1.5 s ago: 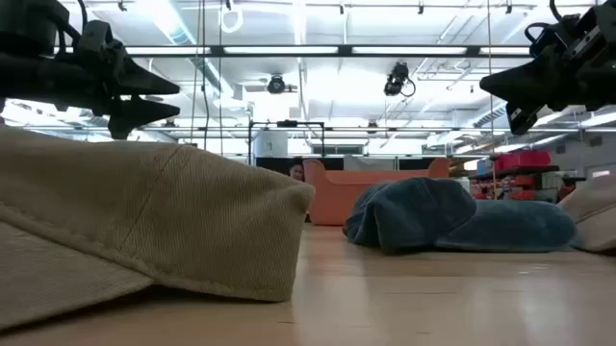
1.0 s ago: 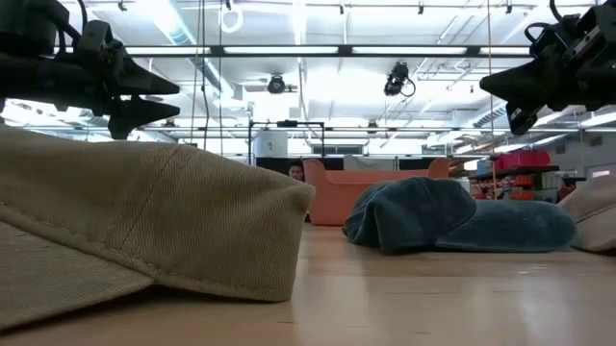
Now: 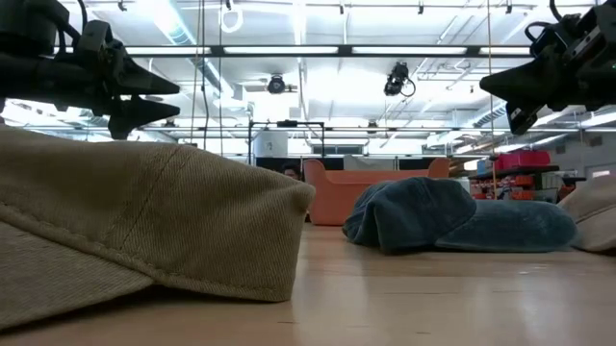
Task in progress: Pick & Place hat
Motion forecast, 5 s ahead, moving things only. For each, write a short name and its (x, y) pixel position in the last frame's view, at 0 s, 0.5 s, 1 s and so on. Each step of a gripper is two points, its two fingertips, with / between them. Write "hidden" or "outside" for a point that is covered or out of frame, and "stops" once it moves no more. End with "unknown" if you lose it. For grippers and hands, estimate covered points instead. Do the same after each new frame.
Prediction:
robot's left gripper: (180, 111)/(180, 91) (183, 86)/(180, 68) (183, 5)/outside (197, 23)/(196, 2) (198, 3)/outside (200, 7)/outside outside outside (283, 26)/outside stops
robot's right gripper: (481, 84)/(480, 86) (481, 84)/(480, 86) (481, 84)/(480, 86) (474, 83)/(473, 86) (472, 102)/(472, 104) (473, 102)/(473, 105) outside outside (464, 23)/(435, 57) (432, 168)/(400, 167) (413, 236)/(390, 229)

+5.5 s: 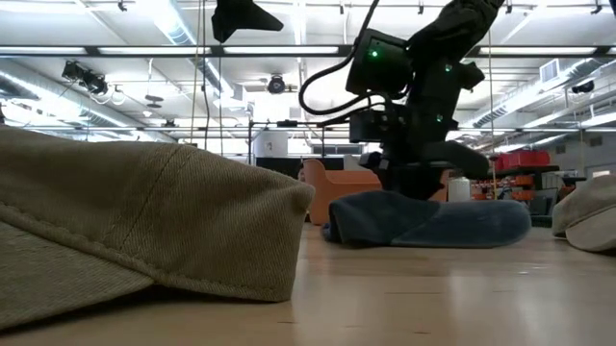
blue denim cap: (424, 221) (421, 138) (382, 91) (380, 128) (378, 165) (382, 187) (381, 192) (381, 192) (381, 192) (380, 193) (377, 195)
robot's left gripper: (282, 28)/outside (285, 23)/outside (290, 15)/outside (290, 15)/outside (290, 17)/outside (290, 18)/outside (290, 18)/outside (283, 17)/outside (197, 44)/(202, 3) (115, 93)/(114, 55) (45, 138)/(23, 104)
robot's right gripper: (397, 246)/(396, 245) (398, 125)/(398, 125) (379, 74)/(379, 74) (365, 139)/(365, 139) (373, 161)/(373, 161) (376, 176)/(376, 176) (394, 174)/(390, 170) (394, 111)/(390, 111) (381, 29)/(379, 36) outside outside

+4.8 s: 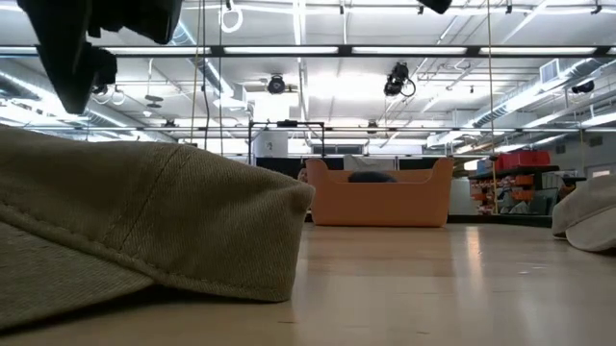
dark navy cap: hidden hidden hidden (43, 133) (117, 125) (209, 115) (278, 113) (265, 108) (272, 109) (292, 114) (352, 106)
khaki brown cap: (120, 223) (120, 223) (128, 223) (135, 224) stops
robot's left gripper: (75, 115)/(66, 77) outside outside outside (183, 20)/(183, 20) (246, 34)/(246, 34) (277, 56)/(277, 56) (275, 51)/(275, 51) (282, 57)/(282, 57) (288, 58)/(289, 54) (284, 63)/(292, 50)
robot's right gripper: outside outside outside outside outside outside/(294, 6) (311, 19)/(303, 49) (299, 11)/(287, 31) (309, 50)/(298, 70) (312, 72)/(311, 73) (385, 74)/(384, 74)

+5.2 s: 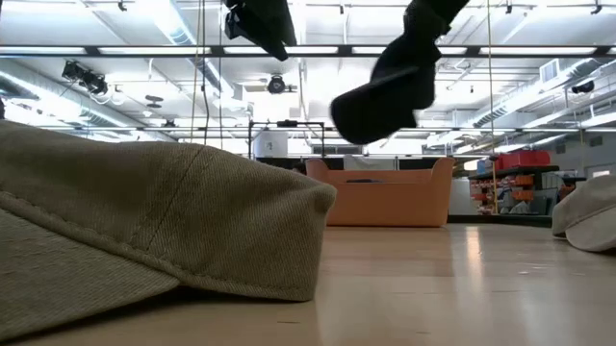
dark navy cap: (385, 101) (382, 150) (379, 171) (381, 173) (381, 173) (382, 177) (383, 181) stops
robot's left gripper: (285, 60)/(294, 46) (289, 57)/(298, 43) (290, 57)/(299, 43) (291, 56)/(301, 41) (294, 54)/(304, 39) (295, 53)/(305, 38) (295, 53)/(305, 38) (295, 54)/(305, 38) (282, 33)/(291, 15) (209, 78)/(213, 63) (178, 164)/(180, 154)
robot's right gripper: (391, 65)/(391, 65) (378, 118)/(378, 118) (357, 161)/(359, 160) (375, 156)/(382, 149) (371, 131)/(374, 132) (387, 177)/(388, 177) (387, 175)/(388, 175) (385, 192)/(385, 192) (381, 143)/(381, 143) (387, 39)/(388, 46) (391, 18)/(391, 41)

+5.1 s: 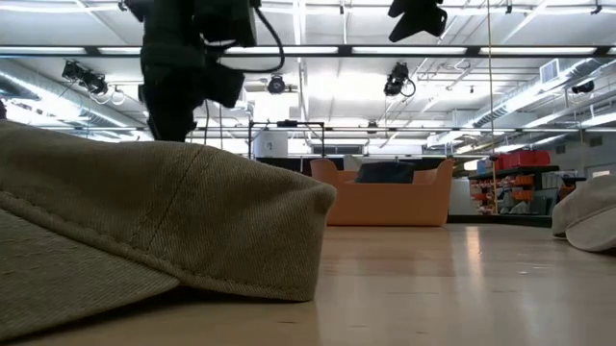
robot's left gripper: (176, 171)/(177, 162) (163, 207)/(163, 202) (184, 153)/(184, 152) (210, 83)/(210, 83) (200, 162)/(200, 162) (203, 183)/(203, 183) (202, 161)/(201, 162) (202, 55)/(191, 25) (133, 53)/(66, 1) (126, 213)/(57, 206) (120, 245)/(84, 245)
robot's right gripper: (389, 18)/(391, 41) (387, 20)/(390, 41) (388, 30)/(392, 52) (394, 48)/(400, 70) (387, 42)/(393, 65) stops

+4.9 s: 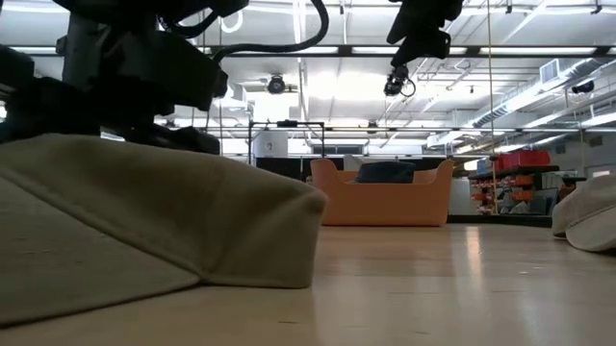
khaki brown cap: (135, 223) (166, 177) (197, 130) (211, 157) (207, 183) (221, 185) stops
light beige cap: (614, 213) (614, 213) (614, 213) (614, 213) (614, 213) (614, 213) (614, 213) (614, 213) (614, 213) (601, 195) (584, 172)
robot's left gripper: (127, 244)/(76, 246) (127, 176)/(125, 175) (180, 74)/(179, 74) (198, 124)/(198, 124) (180, 175)/(180, 176) (195, 176)/(193, 180) (209, 137)/(206, 142) (251, 79)/(257, 77) (258, 74)/(264, 72) (258, 74)/(265, 71) (260, 69)/(266, 65)
robot's right gripper: (389, 43)/(393, 65) (389, 43)/(393, 65) (388, 43)/(393, 65) (388, 43)/(393, 65) (388, 43)/(393, 65) (387, 45)/(392, 66) (395, 44)/(399, 65) (500, 42)/(495, 67) outside outside outside

